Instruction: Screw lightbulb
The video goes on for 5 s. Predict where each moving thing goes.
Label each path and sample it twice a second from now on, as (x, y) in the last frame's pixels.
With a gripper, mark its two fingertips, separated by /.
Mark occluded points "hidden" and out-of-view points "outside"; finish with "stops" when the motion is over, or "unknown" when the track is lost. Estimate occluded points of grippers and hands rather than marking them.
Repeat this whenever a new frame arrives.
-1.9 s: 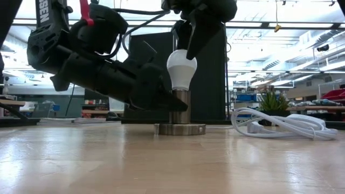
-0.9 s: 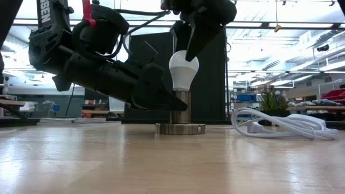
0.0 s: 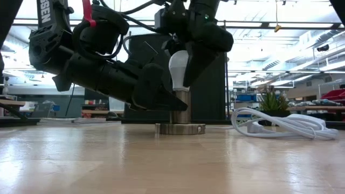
robot's right gripper: (186, 85)/(172, 83) (186, 85)/(173, 83) (181, 84)/(175, 85) (176, 86)/(180, 89) (172, 85)/(186, 90) (166, 83)/(181, 90) (179, 87)/(187, 92) (180, 77)/(179, 81) (190, 80)/(170, 76) (187, 77)/(169, 79) (187, 77)/(172, 82)

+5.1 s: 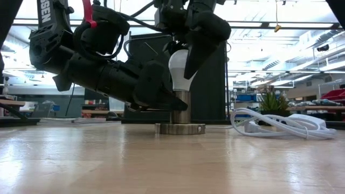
white light bulb: (183, 70) (188, 70) (196, 71) (207, 71) (217, 71) stops
brushed metal lamp base: (180, 115) (186, 115) (196, 115) (207, 115) (218, 115) stops
coiled white power cord: (282, 124) (287, 124) (296, 124) (309, 124) (320, 124) stops
robot's left gripper: (180, 113)/(187, 111) (186, 110)/(193, 109) (196, 111)/(204, 110) (207, 110)/(215, 110) (215, 111)/(224, 111) stops
robot's right gripper: (187, 77)/(172, 82) (197, 80)/(180, 84) (209, 83)/(190, 85) (216, 85)/(197, 86) (224, 88)/(206, 88) (220, 90)/(203, 91) (226, 90)/(208, 91) (223, 90)/(210, 91) (218, 90)/(212, 92) (206, 90)/(218, 92) (204, 90)/(222, 92)

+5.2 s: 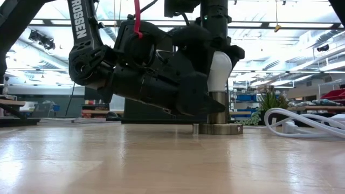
robot's right gripper: (202, 87)/(220, 89) (211, 82)/(211, 89) (226, 83)/(203, 87) (233, 84)/(199, 86) (230, 89)/(195, 90) (228, 90)/(202, 91) (227, 90)/(204, 91) (221, 89)/(209, 92) (209, 89)/(219, 92) (207, 90)/(222, 92) (210, 80)/(217, 86)

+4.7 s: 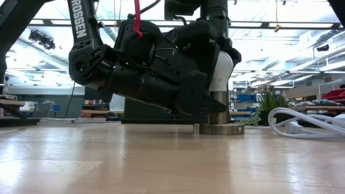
robot's right gripper: (207, 87)/(220, 91) (217, 80)/(214, 86) (231, 79)/(205, 85) (234, 86)/(200, 88) (232, 87)/(198, 89) (226, 87)/(203, 89) (222, 86)/(206, 89) (216, 85)/(214, 89) (206, 85)/(219, 89) (214, 78)/(217, 83) (230, 75)/(211, 82)

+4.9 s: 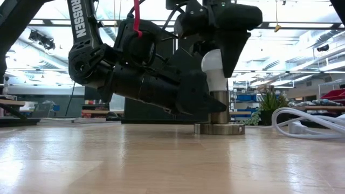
robot's right gripper: (229, 75)/(212, 82) (236, 76)/(200, 79) (233, 89)/(200, 90) (232, 93)/(199, 94) (227, 94)/(205, 95) (219, 94)/(212, 96) (204, 93)/(221, 96) (206, 90)/(217, 94) (223, 80)/(208, 86) (234, 79)/(203, 84) (233, 89)/(202, 92)

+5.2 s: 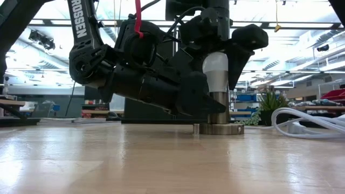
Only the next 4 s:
robot's right gripper: (232, 89)/(202, 92) (224, 90)/(207, 92) (210, 89)/(215, 92) (204, 89)/(219, 92) (204, 84)/(218, 90) (217, 82)/(210, 88) (226, 83)/(203, 87) (232, 86)/(205, 88) (229, 90)/(208, 92)

